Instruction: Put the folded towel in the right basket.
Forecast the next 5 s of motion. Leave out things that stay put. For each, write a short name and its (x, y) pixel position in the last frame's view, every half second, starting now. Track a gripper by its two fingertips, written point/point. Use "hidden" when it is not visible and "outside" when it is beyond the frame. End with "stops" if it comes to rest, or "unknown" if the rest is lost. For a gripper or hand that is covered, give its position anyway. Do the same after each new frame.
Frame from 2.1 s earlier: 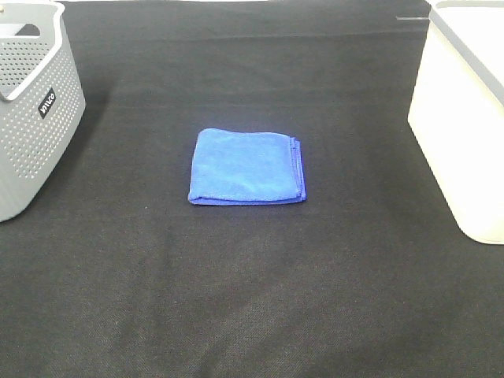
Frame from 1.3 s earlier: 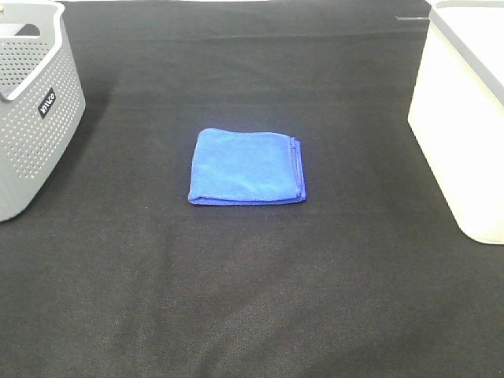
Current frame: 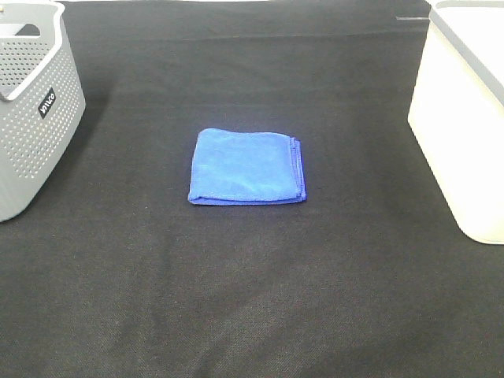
folded blue towel: (247, 168) (247, 168) (247, 168) (247, 168) (247, 168) (247, 168) (247, 168) (247, 168) (247, 168) (243, 168) (236, 170)
black robot gripper: outside outside outside outside outside outside (291, 99)/(351, 125) (281, 133)/(331, 155) (280, 146)/(328, 167) (240, 149)/(290, 168) (224, 162)/(253, 172)

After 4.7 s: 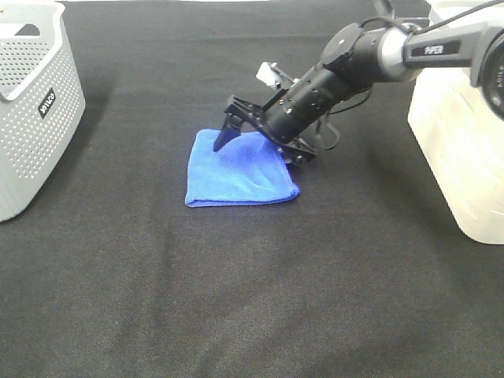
folded blue towel: (239, 169) (233, 171) (262, 107) hidden hidden hidden hidden hidden hidden hidden hidden
black robot gripper: (215, 150)/(268, 168) (233, 173)/(240, 175) (257, 99)/(261, 100) outside outside outside outside outside outside outside outside

